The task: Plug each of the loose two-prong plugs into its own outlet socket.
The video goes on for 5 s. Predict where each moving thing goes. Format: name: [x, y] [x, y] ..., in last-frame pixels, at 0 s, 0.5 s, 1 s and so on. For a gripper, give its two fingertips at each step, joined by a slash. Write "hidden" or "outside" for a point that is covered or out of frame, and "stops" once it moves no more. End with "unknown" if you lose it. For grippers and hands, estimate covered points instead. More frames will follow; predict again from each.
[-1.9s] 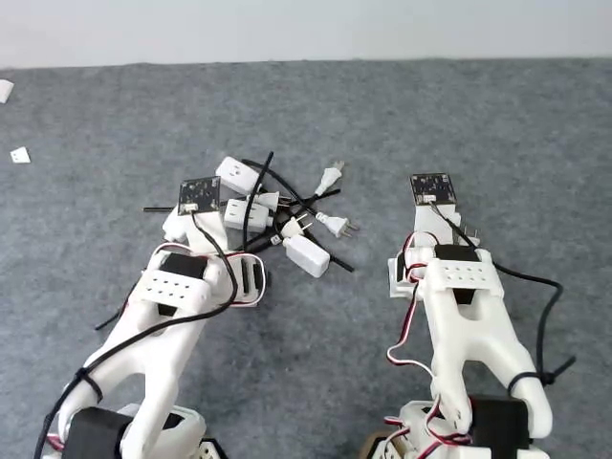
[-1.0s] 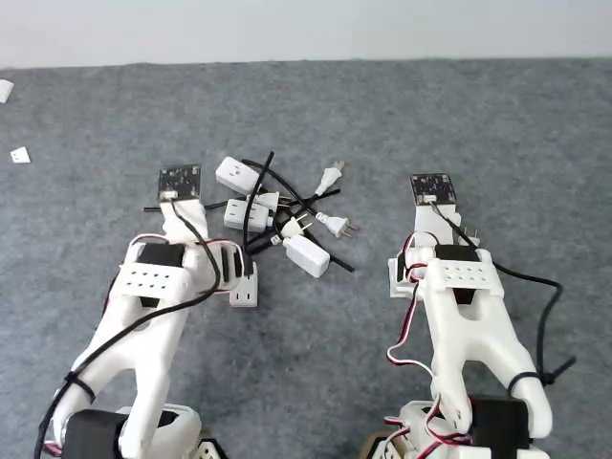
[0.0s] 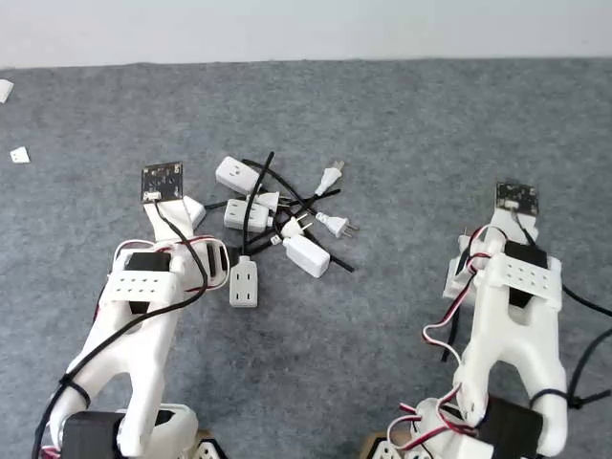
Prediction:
white two-prong plug with black cord: [461, 287] [461, 287] [461, 287] [461, 287] [461, 287] [462, 286] [463, 283] [458, 281] [453, 279] stops
right gripper: [476, 274]/[487, 276] [486, 291]/[495, 287] [478, 313]/[483, 304] [465, 337]/[466, 322] [452, 343]/[451, 328] [442, 346]/[441, 331] [448, 320]/[450, 307] [472, 265]/[479, 254] [497, 209]/[509, 201] [495, 180]/[517, 179] [467, 201]/[503, 208]

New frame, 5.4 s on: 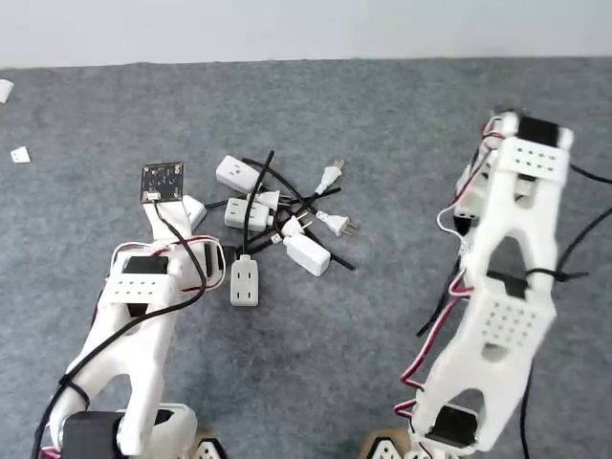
white two-prong plug with black cord: [450, 278] [450, 278] [450, 278] [450, 278] [450, 278] [450, 278] [450, 279] [450, 280] [438, 276] [435, 272] [466, 274]
right gripper: [461, 229]/[502, 239] [459, 285]/[495, 290] [447, 321]/[480, 326] [444, 331]/[474, 334] [437, 330]/[466, 333] [433, 330]/[451, 332] [432, 331]/[442, 332] [431, 328]/[439, 329] [439, 308]/[448, 309] [467, 261]/[476, 262] [493, 223]/[504, 226]

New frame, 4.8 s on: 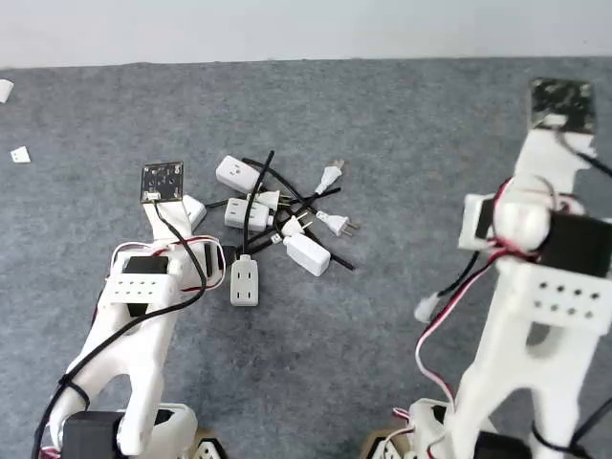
white two-prong plug with black cord: [456, 278] [481, 267] [468, 255] [451, 247] [452, 245] [450, 242] [419, 244] [464, 241] [441, 239] [434, 239] [429, 239]
right gripper: [488, 229]/[498, 231] [502, 215]/[512, 218] [470, 200]/[481, 202] [443, 193]/[454, 195] [445, 201]/[455, 203] [443, 201]/[453, 203] [402, 212]/[413, 210] [461, 201]/[471, 203] [429, 213]/[442, 213] [418, 239]/[445, 231] [419, 261]/[459, 251]

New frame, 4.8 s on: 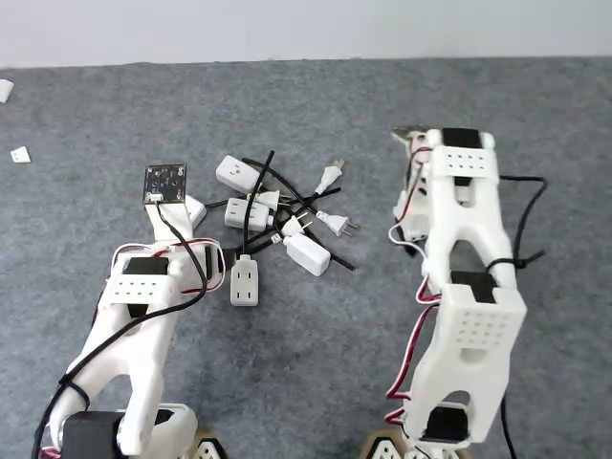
white two-prong plug with black cord: [429, 239] [429, 239] [429, 239] [429, 239] [430, 239] [430, 238] [430, 238] [429, 239] [427, 239] [426, 236] [383, 248]
right gripper: [411, 254]/[447, 242] [428, 269]/[471, 261] [433, 273]/[472, 264] [434, 280]/[464, 264] [435, 281]/[461, 265] [437, 281]/[458, 266] [437, 280]/[455, 267] [436, 278]/[452, 267] [434, 276]/[448, 267] [433, 268]/[447, 262] [396, 281]/[409, 274]

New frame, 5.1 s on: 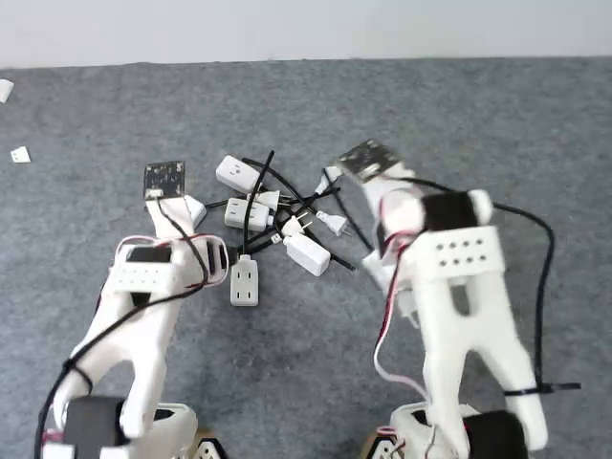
white two-prong plug with black cord: [373, 251] [311, 267] [283, 274] [282, 272] [287, 267] [293, 261] [298, 273] [299, 274] [286, 264] [271, 247] [257, 231]
left gripper: [185, 254]/[236, 256] [199, 245]/[249, 252] [207, 256]/[256, 272] [208, 263]/[256, 283] [206, 260]/[255, 281] [205, 256]/[254, 278] [221, 282]/[263, 310] [216, 286]/[259, 311] [174, 287]/[221, 281] [151, 286]/[201, 263] [150, 285]/[202, 261]
right gripper: [387, 285]/[400, 277] [327, 299]/[338, 291] [299, 305]/[310, 298] [298, 306]/[308, 298] [304, 303]/[315, 296] [311, 301]/[322, 294] [308, 308]/[320, 300] [303, 305]/[315, 298] [286, 292]/[299, 287] [268, 274]/[281, 270] [254, 258]/[266, 254]

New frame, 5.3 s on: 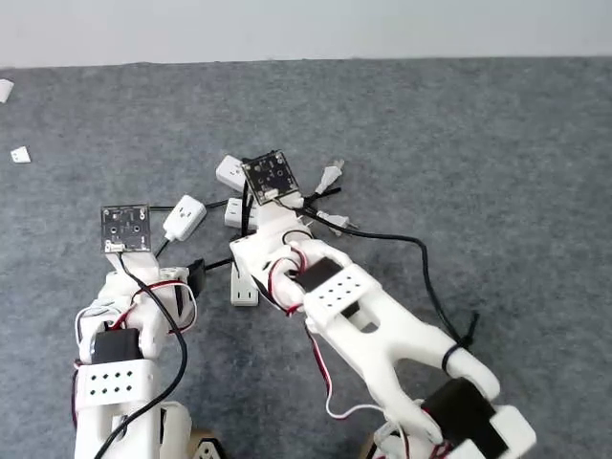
white two-prong plug with black cord: [249, 223] [242, 216] [232, 216] [234, 212] [282, 207] [357, 220] [377, 233] stops
left gripper: [150, 285]/[202, 261] [150, 285]/[201, 262] [141, 287]/[189, 261] stops
right gripper: [246, 250]/[258, 246] [239, 245]/[251, 241] [229, 245]/[241, 241] [231, 242]/[244, 238] [279, 239]/[291, 236] [353, 252]/[365, 251] [375, 265]/[387, 262] [378, 264]/[391, 261] [381, 265]/[394, 261] stops

